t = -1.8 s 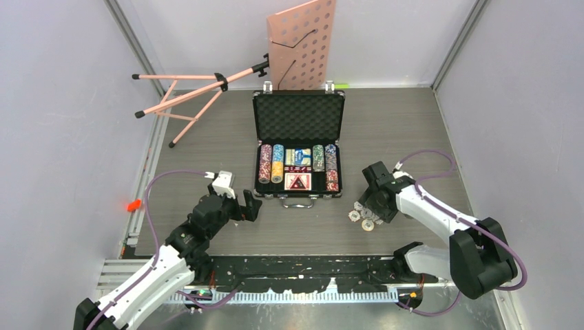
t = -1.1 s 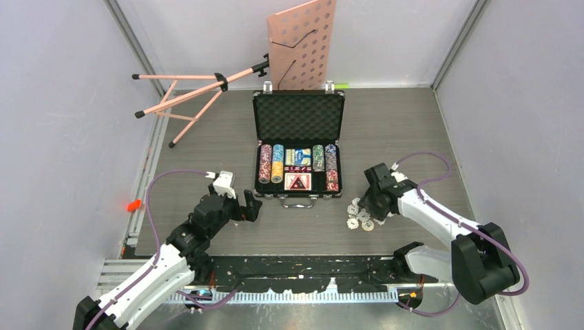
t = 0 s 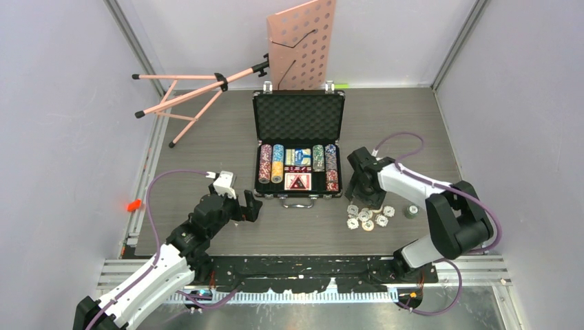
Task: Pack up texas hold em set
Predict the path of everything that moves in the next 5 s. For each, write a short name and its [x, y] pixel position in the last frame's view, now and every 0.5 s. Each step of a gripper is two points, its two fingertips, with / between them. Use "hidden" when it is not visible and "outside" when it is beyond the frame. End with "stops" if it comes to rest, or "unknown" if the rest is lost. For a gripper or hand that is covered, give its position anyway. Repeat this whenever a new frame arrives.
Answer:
grey-white poker chip: hidden [354, 203] [280, 252] [256, 263] [254, 261] [254, 261] [254, 262] hidden hidden hidden hidden
grey-white poker chip: [352, 210] [352, 210] [356, 215] [356, 217] [356, 217] [355, 216] [355, 216] [355, 216] [355, 216] [350, 216] [337, 209]
robot's left gripper: [237, 197]/[261, 202] [238, 197]/[261, 202] [238, 197]/[261, 202] [245, 202]/[267, 208] [247, 223]/[272, 226] [242, 240]/[269, 243] [241, 246]/[269, 249] [242, 257]/[264, 260] [252, 259]/[265, 261] [256, 257]/[267, 259] [270, 242]/[280, 243]
robot's right gripper: [352, 200]/[370, 207] [354, 199]/[361, 202] [354, 200]/[363, 203] [342, 207]/[363, 212] [346, 215]/[365, 219] [349, 214]/[365, 218] [351, 213]/[362, 216] [352, 213]/[363, 216] [353, 212]/[364, 215] [349, 214]/[360, 217] [332, 208]/[343, 211]

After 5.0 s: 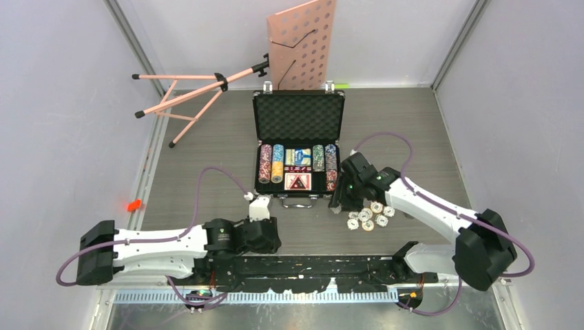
grey-white poker chip: [336, 208] [323, 183] [323, 182] [321, 185] [320, 186] [319, 186] hidden hidden hidden [319, 186] hidden
robot's left gripper: [269, 241]/[279, 242] [276, 222]/[286, 225] [275, 217]/[285, 220] [275, 216]/[285, 219] [276, 216]/[285, 219] [281, 211]/[291, 214] [291, 207]/[298, 214] [295, 204]/[300, 214] [290, 196]/[304, 218] [269, 199]/[287, 215] [262, 203]/[279, 217]
robot's right gripper: [331, 206]/[341, 209] [318, 181]/[329, 183] [318, 182]/[329, 183] [317, 186]/[328, 187] [310, 188]/[330, 188] [310, 184]/[325, 184] [301, 200]/[309, 201] [295, 208]/[302, 209] [305, 204]/[305, 204] [325, 176]/[325, 176] [321, 176]/[321, 176]

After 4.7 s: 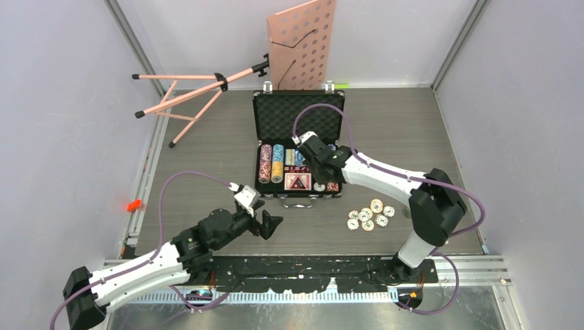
robot's right gripper: [324, 175]/[324, 175] [322, 178]/[322, 178] [319, 182]/[319, 182] [319, 185]/[319, 185] [319, 187]/[322, 184] [318, 190]/[322, 186] [320, 190]/[324, 185] [320, 191]/[324, 186] [320, 191]/[325, 185] [319, 184]/[323, 180] [322, 183]/[323, 182]

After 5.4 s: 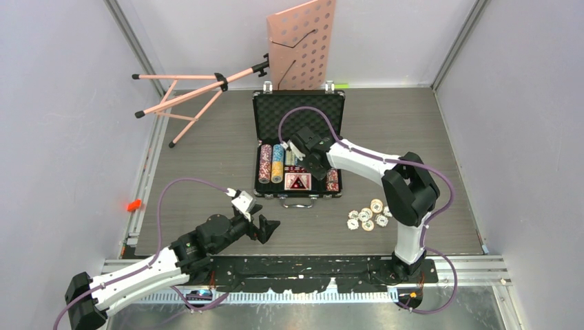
grey-white poker chip: [363, 216] [363, 216] [363, 216] [363, 216] [363, 216] [362, 216] [361, 216] [357, 211] [344, 199] [329, 192] [325, 190]
robot's left gripper: [262, 207]/[279, 221] [263, 206]/[280, 221] [262, 206]/[280, 221] [257, 208]/[278, 221] [262, 213]/[283, 227] [258, 206]/[278, 220] [252, 206]/[272, 218] [252, 208]/[273, 220] [280, 207]/[295, 215] [316, 194]/[322, 196] [319, 194]/[324, 194]
robot's right gripper: [321, 175]/[323, 173] [322, 170]/[325, 166] [320, 169]/[324, 165] [341, 179]/[366, 176] [358, 208]/[380, 215] [358, 211]/[373, 219] [358, 212]/[368, 217] [355, 204]/[365, 209] [340, 197]/[350, 202] [326, 187]/[335, 192] [320, 186]/[329, 191]

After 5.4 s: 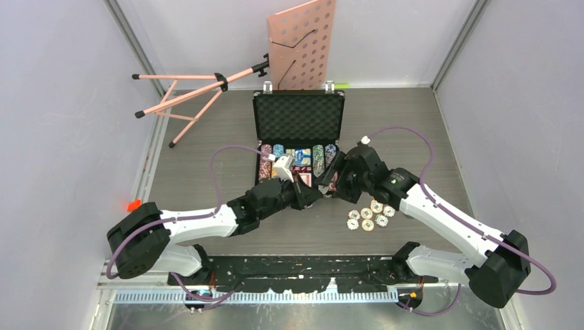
robot's left gripper: [321, 192]/[321, 192] [320, 192]/[320, 192] [316, 185]/[316, 185] [313, 181]/[313, 182] [313, 175]/[313, 177] [311, 169]/[314, 176] [311, 171]/[315, 181] [317, 179]/[317, 179] [322, 182]/[322, 182] [319, 184]/[319, 184] [319, 176]/[319, 176]
robot's right gripper: [317, 181]/[334, 193] [361, 172]/[377, 186] [377, 187]/[396, 199] [379, 192]/[397, 203] [379, 192]/[397, 203] [378, 193]/[396, 204] [374, 193]/[392, 204] stops

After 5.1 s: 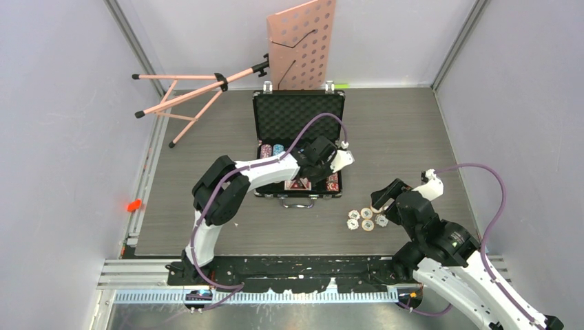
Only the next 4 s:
white poker chip: [353, 215] [353, 215] [353, 215] [353, 215] [352, 214] [348, 212] [334, 205] stops
robot's left gripper: [319, 176]/[319, 176] [312, 172]/[315, 179] [282, 177]/[301, 197] [268, 185]/[290, 200] [266, 186]/[289, 200] [266, 187]/[289, 200] [281, 193]/[302, 203] [285, 190]/[305, 197] [267, 190]/[290, 197]
robot's right gripper: [373, 194]/[391, 205] [361, 201]/[386, 211] [347, 210]/[367, 217] [344, 210]/[360, 218] [347, 210]/[362, 217] [348, 210]/[358, 215] [348, 203]/[354, 206] [336, 203]/[352, 209] [329, 207]/[345, 209]

